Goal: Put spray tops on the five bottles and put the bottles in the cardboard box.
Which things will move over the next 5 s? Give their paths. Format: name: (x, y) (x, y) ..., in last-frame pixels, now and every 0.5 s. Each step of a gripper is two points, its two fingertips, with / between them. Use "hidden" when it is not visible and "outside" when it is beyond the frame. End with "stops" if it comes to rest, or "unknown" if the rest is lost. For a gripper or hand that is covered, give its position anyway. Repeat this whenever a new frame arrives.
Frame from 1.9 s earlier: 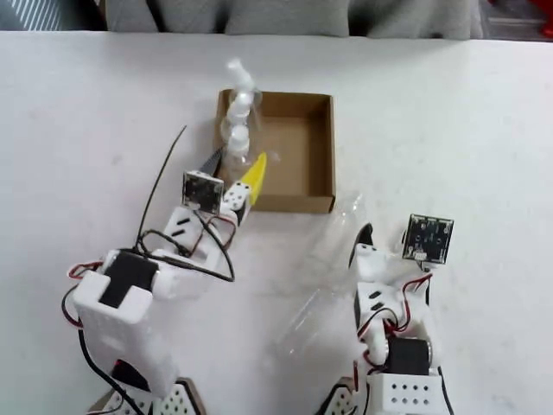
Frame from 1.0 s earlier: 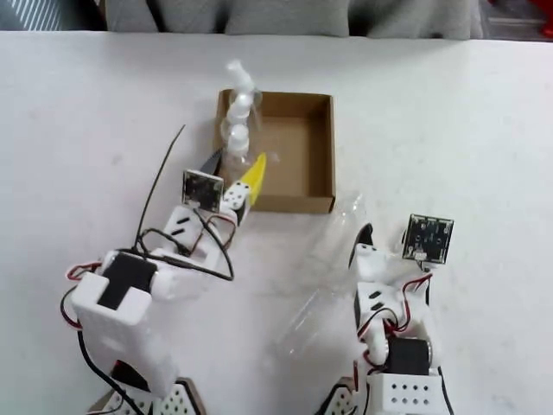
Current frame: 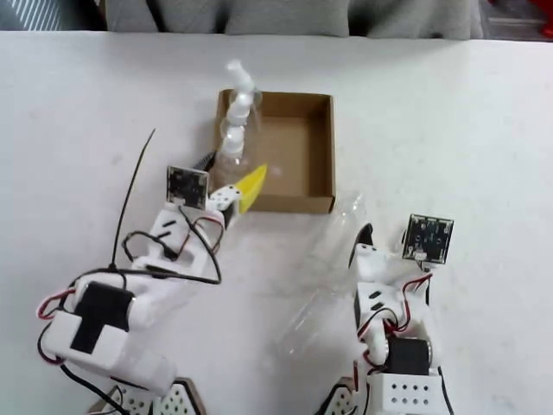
clear plastic bottle: (329, 242) (329, 242) (329, 242) (329, 242) (329, 242) (329, 242) (329, 242) (329, 242) (329, 242) (329, 242) (341, 246)
left gripper: (266, 165)/(216, 151) (269, 167)/(217, 153) (222, 168)/(212, 165) (213, 177)/(203, 176) (228, 216)/(218, 214) (274, 254)/(266, 246) (335, 278)/(329, 269) (358, 276)/(335, 248) (362, 268)/(324, 232) (365, 278)/(320, 233) (355, 264)/(335, 239)
right gripper: (370, 224)/(378, 227) (370, 224)/(378, 227) (370, 224)/(378, 227) (370, 224)/(378, 227) (388, 224)/(397, 227) (463, 232)/(469, 239) (513, 256)/(519, 264) (503, 258)/(528, 274) (487, 257)/(537, 284) (482, 255)/(535, 280) (482, 255)/(535, 280)

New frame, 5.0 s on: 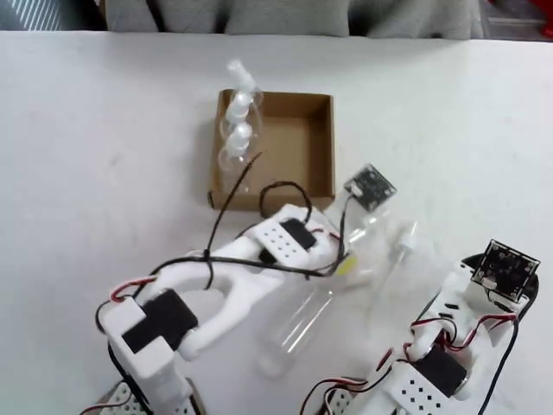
clear plastic bottle: (341, 246) (343, 250) (261, 239) (172, 260) (144, 266) stops
left gripper: (355, 264)/(335, 239) (351, 268)/(332, 243) (276, 257)/(253, 235) (196, 273)/(164, 262) (170, 287)/(130, 277) (175, 278)/(129, 267) (171, 253)/(135, 240) (181, 252)/(134, 239) (180, 262)/(133, 247) (192, 266)/(137, 256) (189, 264)/(142, 253)
right gripper: (482, 255)/(535, 280) (480, 259)/(531, 283) (477, 258)/(528, 282) (465, 253)/(513, 278) (449, 268)/(492, 290) (457, 273)/(499, 294) (456, 276)/(498, 297) (456, 276)/(498, 297) (449, 279)/(491, 299) stops

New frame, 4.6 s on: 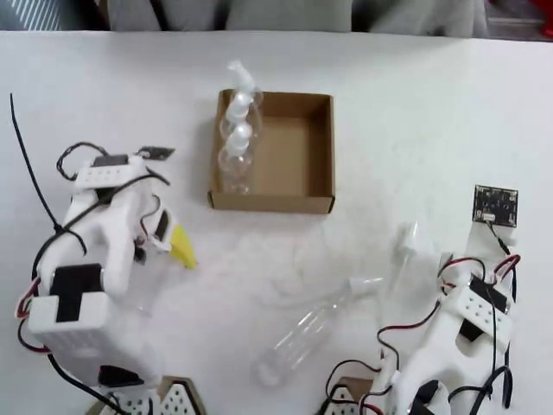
clear plastic bottle: (145, 268) (149, 267) (149, 265) (143, 264) (143, 274) (141, 276) (141, 278) (140, 278) (140, 280) (144, 268) (152, 249)
left gripper: (195, 267)/(138, 258) (188, 263)/(143, 252) (192, 249)/(140, 247) (179, 238)/(133, 237) (178, 249)/(136, 237) (183, 257)/(131, 241) (194, 274)/(126, 255) (189, 277)/(125, 260) (177, 277)/(131, 259) (172, 258)/(134, 250) (174, 228)/(136, 235)

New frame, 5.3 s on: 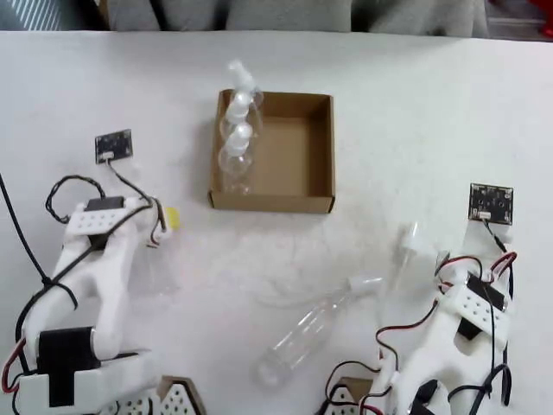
clear plastic bottle: (154, 250) (161, 251) (168, 253) (173, 253) (173, 253) (172, 253) (162, 249) (161, 249) (156, 254) stops
left gripper: (178, 225)/(140, 233) (187, 233)/(141, 236) (196, 242)/(141, 240) (204, 245)/(144, 241) (211, 240)/(149, 238) (211, 248)/(147, 246) (191, 245)/(150, 237) (189, 245)/(150, 238) (188, 246)/(149, 241) stops
right gripper: (443, 278)/(486, 297) (443, 278)/(486, 297) (443, 278)/(486, 297) (443, 278)/(486, 297) (443, 278)/(486, 297) (443, 278)/(486, 297) (443, 278)/(486, 297) (429, 276)/(473, 291) (399, 278)/(446, 285) (374, 283)/(420, 285) (348, 289)/(394, 285)

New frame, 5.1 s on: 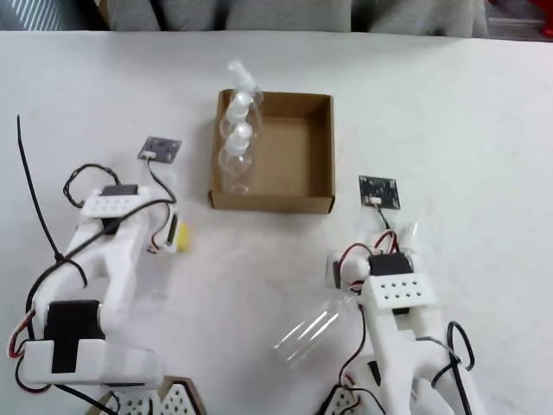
white spray top with tube: (345, 290) (346, 286) (347, 282) (347, 281) (349, 280) (374, 280) (427, 280) (457, 273) stops
right gripper: (343, 290)/(389, 285) (350, 283)/(394, 280) (358, 278)/(397, 276) (366, 287)/(390, 269) (373, 290)/(384, 268) (396, 283)/(402, 269) (450, 276)/(454, 262) (475, 270)/(475, 253) (499, 261)/(506, 241) (521, 282)/(537, 280) (525, 313)/(545, 332)

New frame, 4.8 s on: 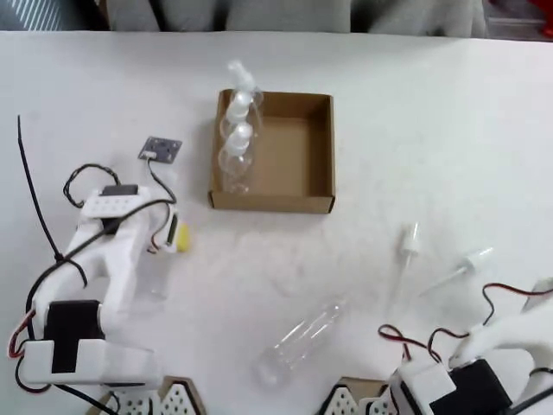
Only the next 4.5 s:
clear plastic bottle: (156, 255) (156, 255) (156, 255) (156, 255) (156, 255) (156, 255) (163, 254) (173, 252) stops
left gripper: (186, 249)/(148, 242) (187, 250)/(149, 242) (187, 250)/(149, 242) (187, 250)/(149, 242) (187, 250)/(149, 242) (187, 251)/(149, 242) (193, 247)/(151, 242) (204, 242)/(156, 241) (193, 227)/(140, 230) (124, 222)/(78, 239)
right gripper: (531, 307)/(551, 323) (491, 301)/(516, 327) (467, 277)/(495, 301) (458, 262)/(486, 284) (458, 252)/(484, 272) (459, 243)/(483, 261) (459, 235)/(485, 250) (459, 227)/(489, 241) (418, 214)/(455, 221) (285, 227)/(320, 217)

